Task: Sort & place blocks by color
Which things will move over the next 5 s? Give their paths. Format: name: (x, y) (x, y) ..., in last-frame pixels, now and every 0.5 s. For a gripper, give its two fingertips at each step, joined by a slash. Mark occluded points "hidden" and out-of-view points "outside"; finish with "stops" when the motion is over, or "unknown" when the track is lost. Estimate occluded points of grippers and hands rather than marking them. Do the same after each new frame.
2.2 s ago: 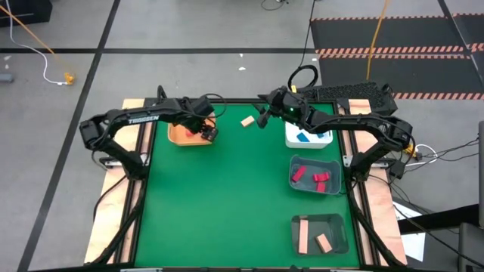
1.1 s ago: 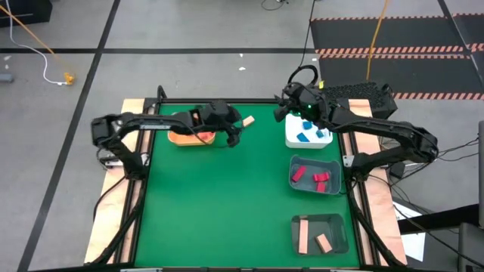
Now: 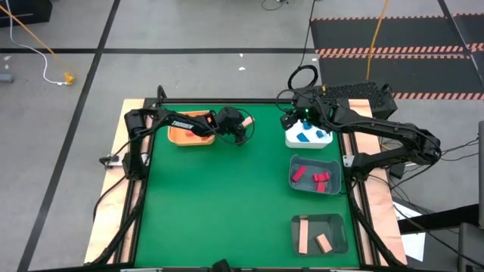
robot's left gripper: (241, 122)/(247, 129) (241, 122)/(245, 130) (242, 120)/(246, 129) (241, 119)/(244, 128) (242, 121)/(243, 125) (243, 115)/(244, 120) (246, 118)/(248, 120) (247, 117)/(247, 117) (243, 125)/(243, 125) (237, 125)/(239, 131) (218, 126)/(222, 131)
robot's right gripper: (284, 107)/(291, 103) (284, 107)/(291, 103) (284, 107)/(291, 103) (285, 108)/(292, 103) (285, 108)/(292, 103) (285, 108)/(292, 103) (285, 108)/(291, 103) (284, 107)/(291, 102) (283, 108)/(289, 103) (263, 112)/(268, 105) (254, 120)/(256, 112)

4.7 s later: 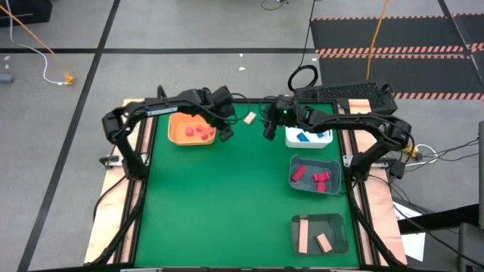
robot's left gripper: (227, 126)/(231, 132) (215, 123)/(219, 128) (212, 120)/(216, 125) (213, 120)/(216, 125) (214, 120)/(218, 125) (214, 120)/(218, 125) (213, 118)/(217, 123) (213, 118)/(217, 123) (213, 118)/(217, 123) (212, 116)/(215, 121) (212, 114)/(216, 119)
robot's right gripper: (258, 117)/(261, 109) (253, 119)/(256, 111) (249, 109)/(252, 101) (249, 108)/(251, 101) (250, 118)/(250, 111) (246, 107)/(249, 100) (246, 115)/(246, 105) (248, 120)/(247, 111) (242, 109)/(243, 100) (245, 119)/(245, 110) (246, 115)/(248, 108)

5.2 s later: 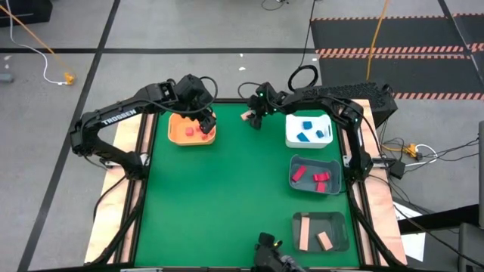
tan wooden block: (247, 115) (255, 121) (256, 122) (258, 124) (258, 124) (257, 124) (259, 123) (264, 125) (275, 140) (291, 173) (307, 214)
robot's right gripper: (247, 115)/(249, 108) (256, 127)/(258, 120) (258, 128)/(261, 121) (249, 122)/(255, 117) (249, 121)/(255, 117) (253, 126)/(258, 121) (259, 128)/(262, 125) (259, 125)/(261, 122) (275, 141)/(277, 136) (290, 174)/(290, 170) (315, 222)/(313, 218)

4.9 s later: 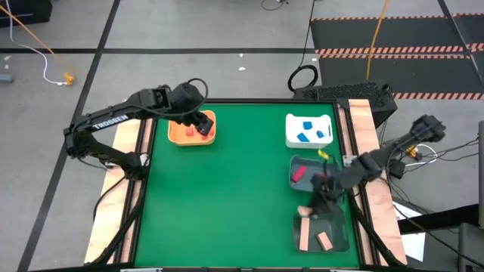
tan wooden block: (305, 211) (317, 228) (316, 236) stops
robot's left gripper: (205, 118)/(210, 122) (208, 126)/(212, 130) (206, 126)/(211, 131) (189, 117)/(194, 121) (186, 122)/(190, 126) (197, 128)/(200, 132) (200, 134)/(201, 138) (197, 137)/(199, 140) (197, 136)/(199, 140) (197, 137)/(199, 140) (192, 132)/(192, 136)
robot's right gripper: (309, 213)/(306, 209) (322, 233)/(320, 229) (330, 241)/(322, 230) (317, 218)/(308, 202) (311, 209)/(304, 193) (304, 190)/(302, 174) (303, 185)/(302, 171) (303, 186)/(302, 170) (304, 186)/(303, 170) (315, 190)/(306, 177) (307, 175)/(305, 161)

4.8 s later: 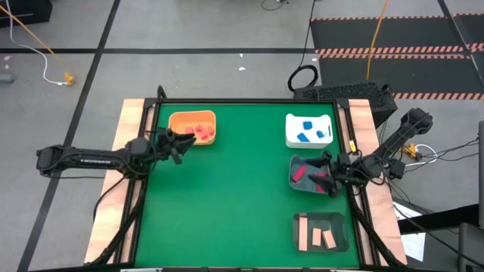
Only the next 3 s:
robot's left gripper: (196, 135)/(197, 139) (187, 129)/(187, 133) stops

